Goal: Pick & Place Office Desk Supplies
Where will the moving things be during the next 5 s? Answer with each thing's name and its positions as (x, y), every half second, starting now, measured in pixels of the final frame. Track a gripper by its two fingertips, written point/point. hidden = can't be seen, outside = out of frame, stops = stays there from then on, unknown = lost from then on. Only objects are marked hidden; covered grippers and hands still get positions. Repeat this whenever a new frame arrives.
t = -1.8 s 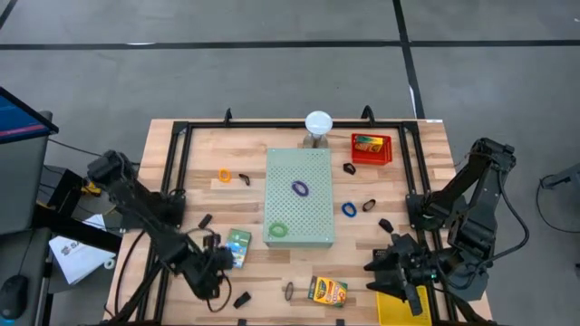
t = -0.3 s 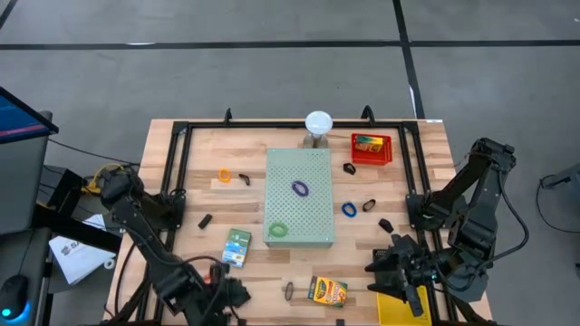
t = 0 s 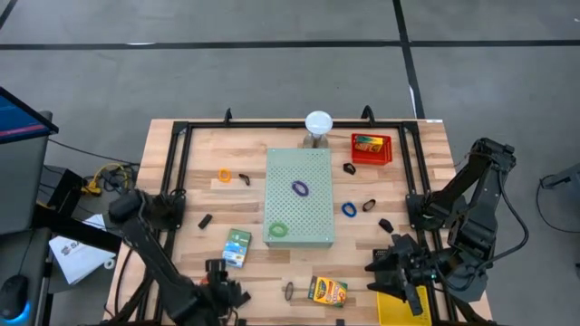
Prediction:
green, blue and yellow crayon box: (237, 247) (237, 247) (237, 247) (237, 247) (237, 245) (233, 246) (232, 252) (233, 234) (239, 237) (250, 240) (262, 235)
robot's left gripper: (229, 281)/(229, 296) (227, 258)/(231, 271) (227, 261)/(231, 274) (227, 252)/(229, 264) (229, 252)/(230, 257) (227, 254)/(227, 254) (221, 246)/(221, 246) (220, 231)/(220, 231) (224, 235)/(224, 235) (233, 246)/(233, 246) (248, 235)/(248, 235)
robot's right gripper: (368, 287)/(366, 270) (367, 282)/(367, 266) (370, 286)/(369, 270) (370, 285)/(369, 269) (370, 285)/(369, 269) (370, 285)/(369, 269) (367, 286)/(365, 269) (348, 265)/(343, 245) (318, 241)/(310, 222) (304, 247)/(290, 227) (290, 242)/(278, 222)

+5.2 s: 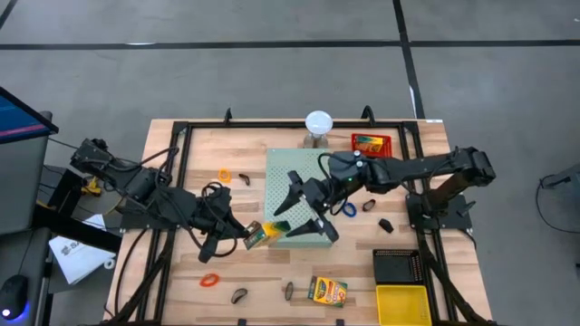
green, blue and yellow crayon box: (266, 233) (272, 226) (277, 220) (277, 217) (276, 218) (276, 220) (276, 222) (301, 194) (343, 160) (362, 148) (370, 142)
robot's left gripper: (250, 233)/(250, 233) (257, 227)/(257, 227) (262, 219)/(262, 219) (262, 220)/(262, 220) (262, 220)/(262, 220) (262, 220)/(262, 220) (250, 203)/(250, 206) (227, 187)/(226, 192) (231, 196)/(230, 201) (230, 179)/(230, 185) (241, 179)/(243, 185)
robot's right gripper: (285, 235)/(274, 215) (282, 231)/(271, 211) (281, 230)/(270, 210) (275, 231)/(265, 212) (278, 231)/(269, 213) (278, 231)/(273, 222) (279, 232)/(273, 223) (295, 194)/(293, 187) (349, 165)/(350, 159) (364, 156)/(365, 151) (372, 147)/(372, 142)

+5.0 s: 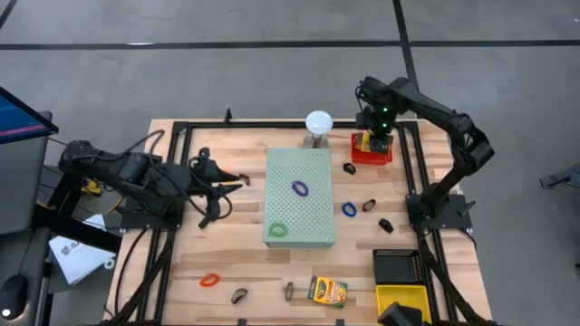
robot's right gripper: (372, 147)/(372, 142) (369, 148)/(369, 143) (366, 151)/(367, 146) (369, 149)/(369, 144) (364, 145)/(366, 138) (367, 145)/(369, 137) (366, 148)/(368, 141) (370, 146)/(372, 139) (370, 146)/(373, 137) (368, 147)/(372, 139) (359, 161)/(364, 156)

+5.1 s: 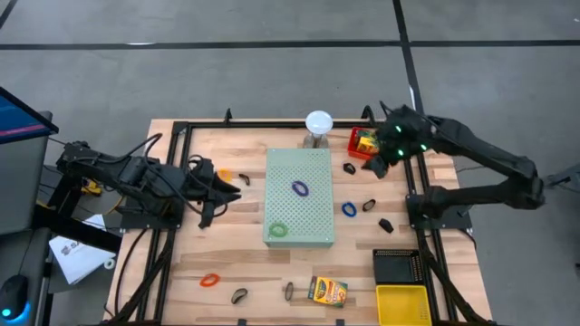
robot's left gripper: (241, 191)/(242, 196) (241, 222)/(241, 226) (242, 256)/(243, 261) (239, 277)/(240, 282) (229, 292)/(228, 298) (227, 294)/(226, 300) (228, 292)/(227, 298) (229, 291)/(227, 297) (229, 290)/(228, 297) (231, 287)/(230, 293) (233, 284)/(232, 290)
robot's right gripper: (361, 169)/(365, 164) (366, 222)/(369, 214) (363, 302)/(356, 285) outside/(351, 320) outside outside outside outside outside (328, 299)/(341, 270) (326, 314)/(337, 283)

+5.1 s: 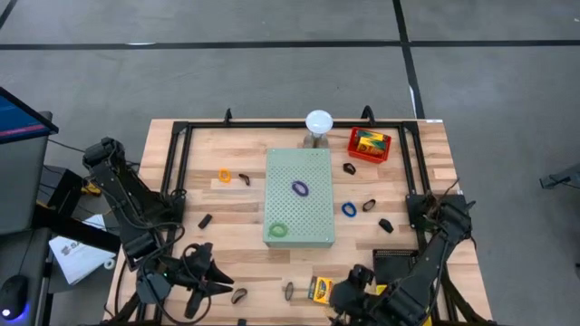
robot's right gripper: (330, 318)/(339, 286) outside/(338, 299) (330, 315)/(335, 287) (331, 311)/(335, 283) (333, 310)/(336, 283) (328, 303)/(332, 276) (332, 304)/(335, 278) (330, 303)/(336, 277) (327, 304)/(333, 279) stops

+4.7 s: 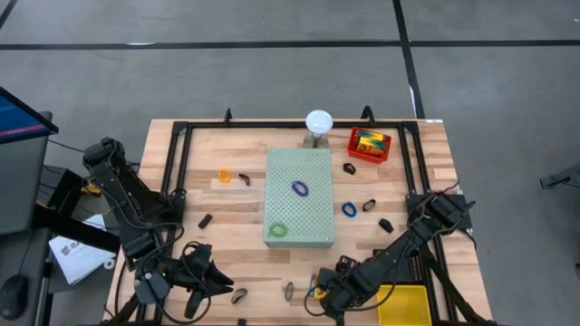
yellow Crayola crayon box: (327, 289) (310, 295) (297, 288) (285, 271) (281, 258) (276, 248) (276, 242) (275, 241) (272, 247) (262, 276) (258, 288)
robot's left gripper: (233, 284)/(233, 290) (233, 283)/(233, 289) (250, 264)/(251, 267) (261, 253)/(264, 258) (266, 250)/(271, 256) (269, 245)/(275, 249) (270, 245)/(272, 247) (270, 244)/(272, 246) (267, 249)/(269, 250) (251, 282)/(250, 288) (249, 287)/(246, 293)
robot's right gripper: (330, 299)/(336, 278) (318, 311)/(325, 287) (295, 299)/(302, 273) (287, 286)/(293, 260) (281, 271)/(288, 245) (276, 262)/(283, 237) (273, 256)/(281, 231) (272, 256)/(281, 231) (272, 260)/(281, 232) (284, 297)/(285, 265) (277, 307)/(273, 276)

